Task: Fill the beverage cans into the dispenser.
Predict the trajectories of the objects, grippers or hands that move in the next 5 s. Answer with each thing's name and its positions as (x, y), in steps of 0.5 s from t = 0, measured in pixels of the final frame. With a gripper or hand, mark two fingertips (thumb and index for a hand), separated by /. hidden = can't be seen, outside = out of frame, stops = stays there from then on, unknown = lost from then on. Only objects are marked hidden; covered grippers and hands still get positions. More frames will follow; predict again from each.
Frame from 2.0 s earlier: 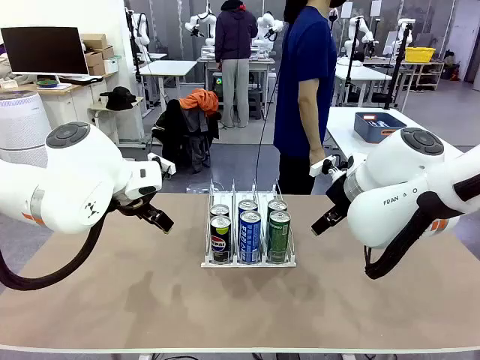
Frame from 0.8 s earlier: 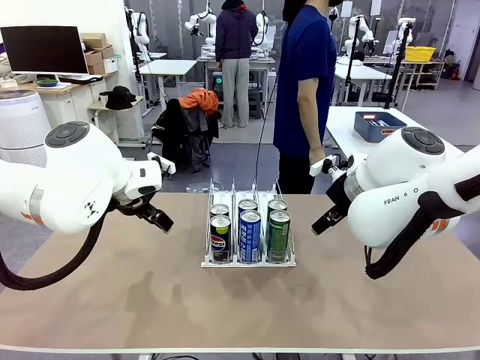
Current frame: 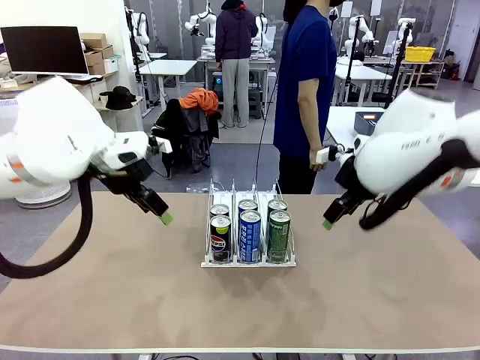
robot's left gripper: (169, 224)/(151, 212) (143, 192)/(133, 181) (123, 160)/(114, 150) (126, 161)/(120, 152) (102, 107)/(104, 102) (91, 83)/(90, 76) (91, 83)/(90, 76) (91, 83)/(90, 76) (88, 83)/(86, 75) (84, 76)/(79, 69) (85, 76)/(79, 70)
robot's right gripper: (348, 214)/(326, 228) (358, 181)/(344, 190) (380, 149)/(367, 155) (374, 145)/(363, 149) (393, 76)/(385, 76) (405, 38)/(393, 40) (406, 38)/(392, 40) (406, 37)/(393, 40) (411, 45)/(399, 48) (415, 41)/(403, 44) (415, 41)/(403, 44)

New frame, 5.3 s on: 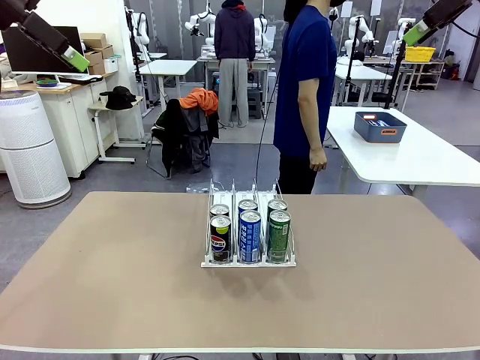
blue plastic bin with orange trim: (380, 127) (380, 127) (380, 127) (380, 127) (380, 127) (380, 120) (379, 112) (377, 87) (367, 86) (352, 91) (303, 101)
hand on the left: (325, 166)/(321, 169) (326, 166)/(322, 169) (326, 166)/(322, 169) (326, 166)/(322, 169) (330, 161)/(327, 166) (353, 141)/(351, 148) (381, 119)/(380, 126) (390, 85)/(389, 94) (371, 81)/(373, 90) (340, 82)/(346, 93) (273, 86)/(277, 99)
hand on the right: outside outside outside outside outside outside (362, 94)/(367, 97) (359, 71)/(365, 73) (358, 69)/(364, 72) (353, 74)/(360, 78) (323, 84)/(332, 90)
robot's left gripper: (85, 69)/(77, 64) (87, 55)/(78, 49) (93, 46)/(86, 40) stops
robot's right gripper: (417, 41)/(406, 42) (430, 26)/(421, 25) (439, 12)/(428, 12) stops

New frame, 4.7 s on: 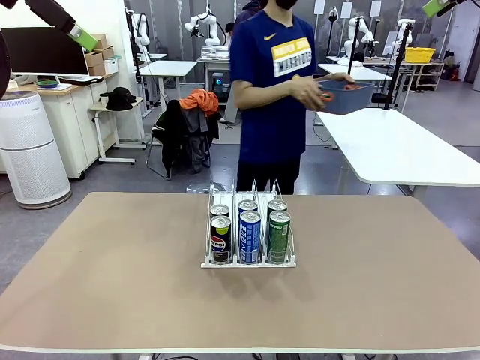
blue plastic bin with orange trim: (342, 97) (277, 104) (237, 111) (219, 116) (225, 116) (233, 116) (239, 116) (239, 117) (240, 112) stops
hand on the left: (320, 85)/(329, 98) (241, 87)/(242, 100) (199, 92)/(194, 104) (182, 97)/(174, 108) (186, 98)/(181, 109) (194, 99)/(189, 110) (206, 99)/(202, 109) (230, 98)/(228, 108) (226, 95)/(223, 103) (218, 81)/(214, 88) (211, 73)/(206, 81)
hand on the right: (349, 79)/(355, 84) (305, 88)/(316, 93) (274, 96)/(282, 105) (259, 101)/(264, 112) (264, 101)/(270, 111) (271, 101)/(278, 111) (272, 99)/(284, 112) (272, 95)/(284, 110) (273, 90)/(286, 105) (276, 92)/(287, 107) (273, 94)/(282, 108)

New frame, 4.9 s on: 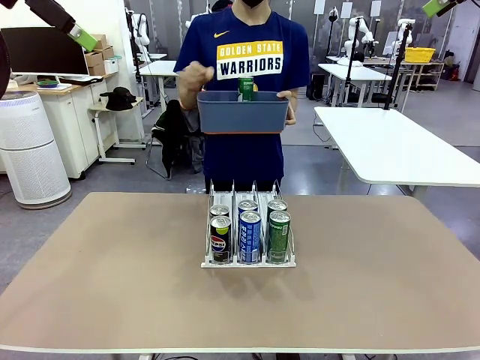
blue plastic bin with orange trim: (242, 112) (240, 114) (236, 116) (225, 117) (216, 120) (222, 118) (229, 119) (236, 120) stops
green Chilsung cider can: (246, 98) (245, 99) (255, 94) (311, 64) (338, 65) (349, 70) (352, 72) (355, 74) (356, 76) (357, 79) (358, 81)
hand on the left: (212, 70)/(207, 76) (208, 86)/(200, 98) (202, 100)/(191, 115) (194, 103)/(181, 117) (185, 105)/(171, 118) (190, 104)/(176, 119) (196, 104)/(183, 119) (201, 105)/(190, 120) stops
hand on the right: (277, 94)/(288, 110) (256, 90)/(258, 100) (249, 81)/(247, 88) (304, 57)/(313, 63) (327, 56)/(346, 66) (337, 60)/(358, 72) (341, 63)/(361, 75) (344, 65)/(364, 78) (345, 67)/(365, 81) (346, 69)/(366, 83) (346, 72)/(367, 86)
robot's right gripper: (438, 11)/(427, 11) (438, 11)/(427, 11) (438, 11)/(427, 11) (438, 11)/(427, 11) (438, 11)/(427, 11) (438, 11)/(427, 11) (438, 11)/(427, 11) (437, 12)/(427, 12) (414, 33)/(406, 32) (400, 41)/(392, 40) (386, 57)/(379, 54)

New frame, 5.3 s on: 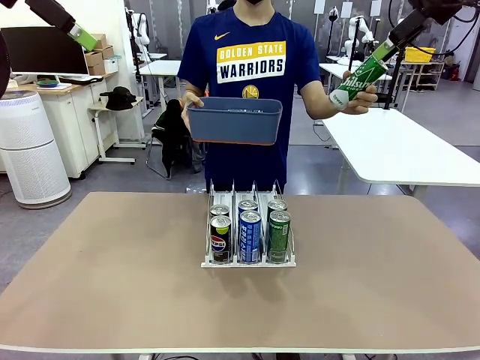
green Chilsung cider can: (359, 83) (359, 83) (360, 83) (360, 84) (360, 85) (361, 86) (362, 89) stops
hand on the right: (346, 74)/(367, 88) (346, 73)/(367, 88) (347, 73)/(368, 89) (348, 74)/(369, 90) (348, 75)/(370, 91) (349, 75)/(370, 92) (350, 77)/(371, 94) (351, 78)/(372, 95) (352, 78)/(373, 94) (351, 76)/(379, 95) (350, 70)/(393, 97)
robot's right gripper: (382, 60)/(376, 57) (376, 69)/(372, 65) (374, 74)/(370, 70) (371, 76)/(368, 72) (370, 77)/(366, 73) (365, 80)/(364, 79) (366, 81)/(365, 81) (369, 83)/(368, 80) stops

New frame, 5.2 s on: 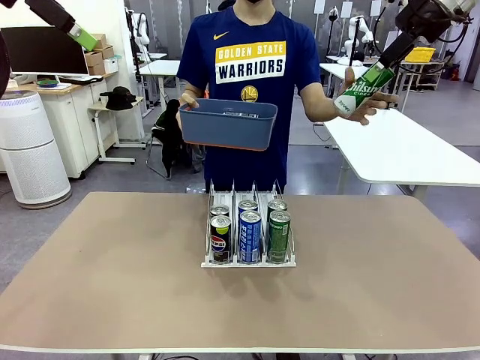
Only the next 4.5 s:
blue plastic bin with orange trim: (228, 124) (226, 123) (224, 122) (230, 116) (240, 114) (242, 113) (244, 112) (246, 112) stops
green Chilsung cider can: (364, 91) (364, 91) (364, 91) (365, 92) (364, 92) (363, 97) (359, 118) (355, 140) (351, 155) (347, 169)
hand on the left: (198, 106)/(183, 122) (195, 106)/(180, 121) (191, 106)/(177, 120) (197, 101)/(185, 116) (206, 99)/(195, 114) (207, 98)/(196, 112) (210, 98)/(198, 112) (212, 98)/(201, 112) stops
hand on the right: (349, 68)/(399, 98) (348, 76)/(388, 110) (347, 83)/(377, 121) (299, 100)/(303, 127) (279, 94)/(287, 111) (279, 92)/(288, 109) (281, 92)/(290, 108) stops
robot's right gripper: (370, 83)/(368, 80) (369, 83)/(368, 80) (369, 83)/(368, 80) (370, 85)/(368, 82) (370, 85)/(368, 82) (370, 85)/(366, 84) (367, 110)/(359, 113) (362, 134)/(354, 137) (362, 134)/(354, 137) (354, 160)/(345, 164)

